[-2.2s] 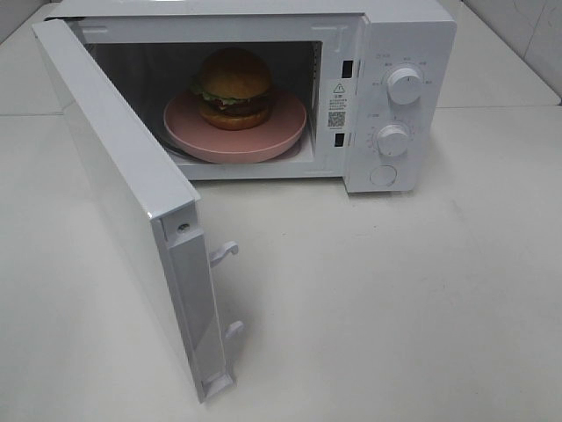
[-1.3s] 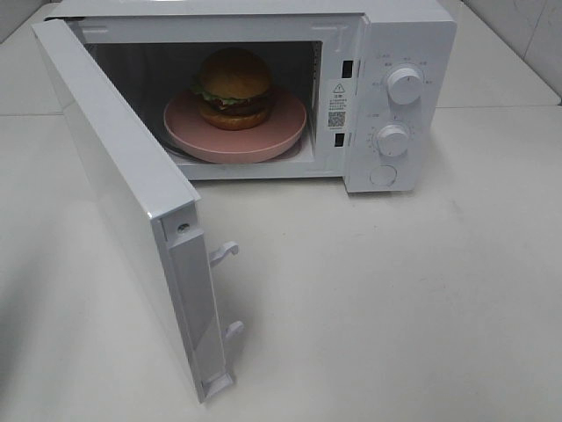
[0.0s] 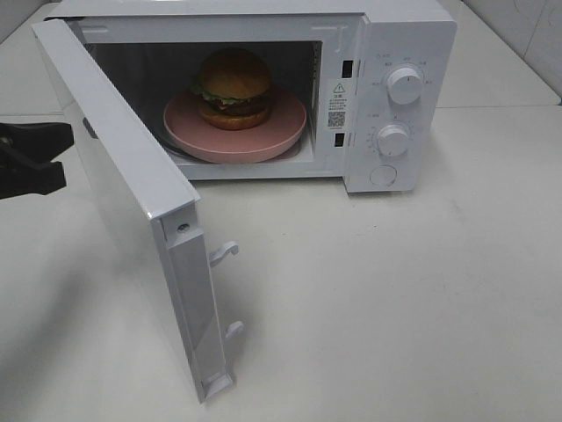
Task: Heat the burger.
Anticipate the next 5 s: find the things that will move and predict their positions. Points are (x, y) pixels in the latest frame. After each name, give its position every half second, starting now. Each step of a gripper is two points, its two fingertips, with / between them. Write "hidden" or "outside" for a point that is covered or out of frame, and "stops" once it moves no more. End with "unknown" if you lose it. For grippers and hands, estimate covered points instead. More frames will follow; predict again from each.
white microwave door: (133, 195) (169, 174) (203, 148) (215, 128) (215, 115) (213, 110) stops
left gripper: (70, 132)/(72, 136) (117, 138)/(119, 143) (171, 124)/(174, 128) (221, 104)/(224, 108) (264, 91)/(267, 95) (288, 90)/(293, 94) (285, 70)/(290, 74) (289, 81)/(293, 85) (289, 124)/(295, 128) (231, 168)/(238, 172) (98, 130)/(104, 134)

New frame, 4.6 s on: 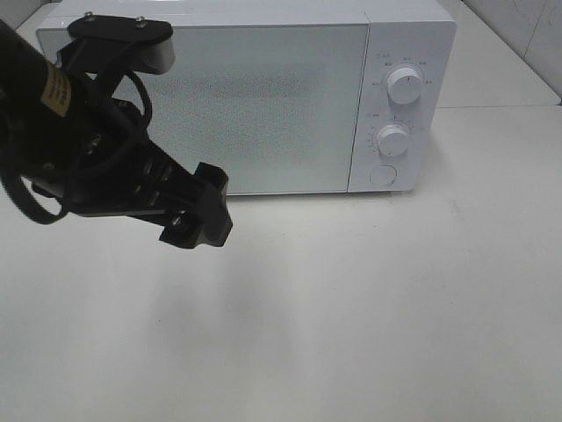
left gripper: (217, 178)/(224, 181) (98, 130)/(104, 134) outside outside outside outside outside outside outside outside outside

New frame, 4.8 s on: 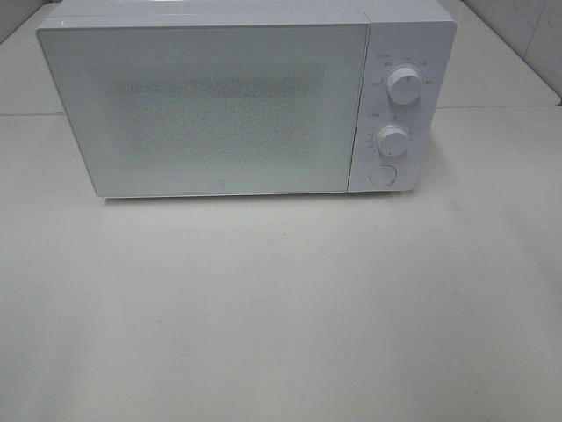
right gripper: outside (550, 92)/(560, 88) (500, 111)/(523, 108) (450, 130)/(486, 128) (400, 149)/(448, 148) (376, 144)/(425, 143) (367, 143)/(414, 142) (370, 142)/(411, 141) (375, 142)/(408, 141) (377, 137)/(407, 145) (385, 130)/(398, 153)

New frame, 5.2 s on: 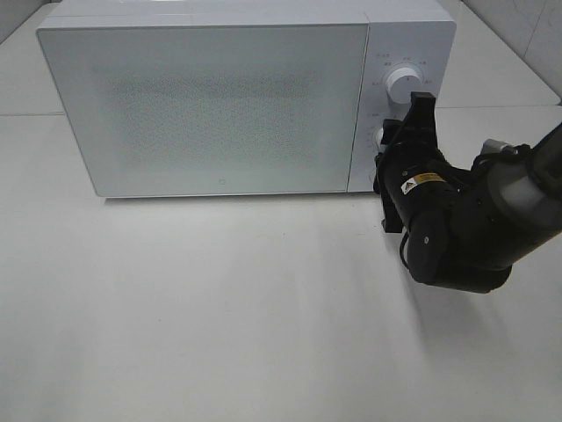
right gripper: (391, 126)/(392, 156) (392, 126)/(391, 156) (390, 126)/(389, 159) (383, 126)/(383, 170) (387, 122)/(389, 174) (375, 109)/(392, 156) (384, 168)/(407, 183) (392, 215)/(420, 204) outside outside outside

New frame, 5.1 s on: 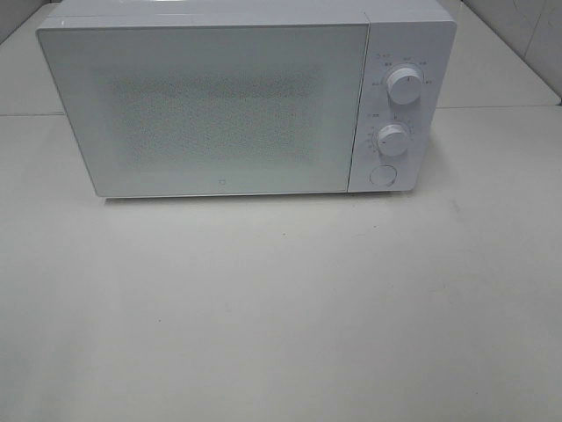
right gripper: outside outside outside outside outside (551, 92)/(560, 121) (530, 158)/(534, 164) (482, 186)/(484, 193) (429, 209)/(430, 216) (409, 195)/(410, 202) (390, 182)/(390, 188)

